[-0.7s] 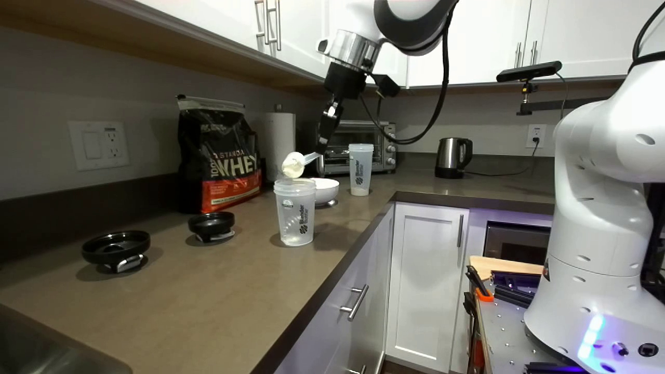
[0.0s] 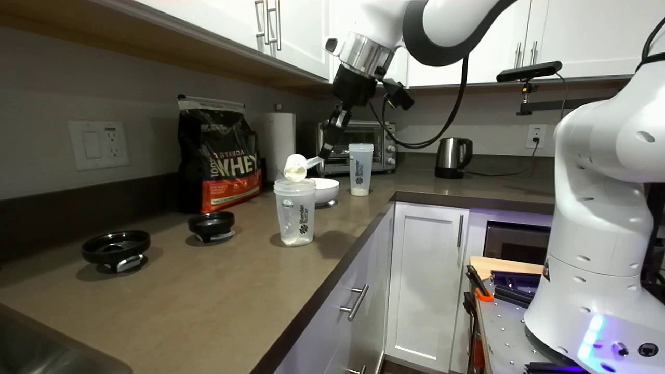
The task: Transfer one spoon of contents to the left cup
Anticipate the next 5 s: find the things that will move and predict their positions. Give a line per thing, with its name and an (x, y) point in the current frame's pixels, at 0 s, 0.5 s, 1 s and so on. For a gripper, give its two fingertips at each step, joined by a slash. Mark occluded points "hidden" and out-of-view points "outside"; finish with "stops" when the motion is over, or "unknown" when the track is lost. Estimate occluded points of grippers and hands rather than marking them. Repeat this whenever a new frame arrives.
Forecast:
translucent white plastic scoop: (299, 166) (300, 166) (299, 163) (297, 159) (295, 156) (293, 153) (294, 154) (297, 156) (296, 153) (297, 148) (298, 146)
gripper: (323, 158)/(323, 158) (324, 158)/(323, 159) (328, 158)/(327, 158) (322, 153)/(322, 154) (316, 150)/(316, 150) (313, 146)/(313, 146) (318, 146)/(317, 147) (320, 148)/(320, 148) (320, 145)/(319, 145) stops

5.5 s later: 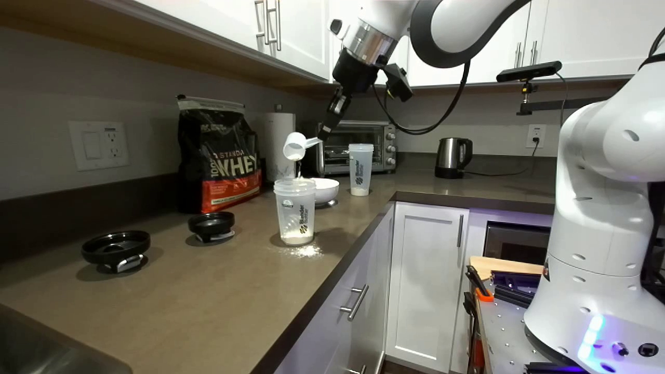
translucent white plastic scoop: (298, 145) (297, 144) (298, 145) (303, 146) (304, 146) (309, 152) (315, 160) (320, 169) (321, 176) (320, 181) (320, 186)
gripper: (322, 139)/(321, 139) (321, 138)/(321, 138) (322, 138)/(322, 139) (325, 141)/(325, 141) (322, 139)/(322, 140) (323, 146)/(323, 146) (329, 154)/(328, 154) (332, 161)/(331, 162) (331, 170)/(330, 170) (330, 172)/(329, 172) (332, 170)/(323, 173)

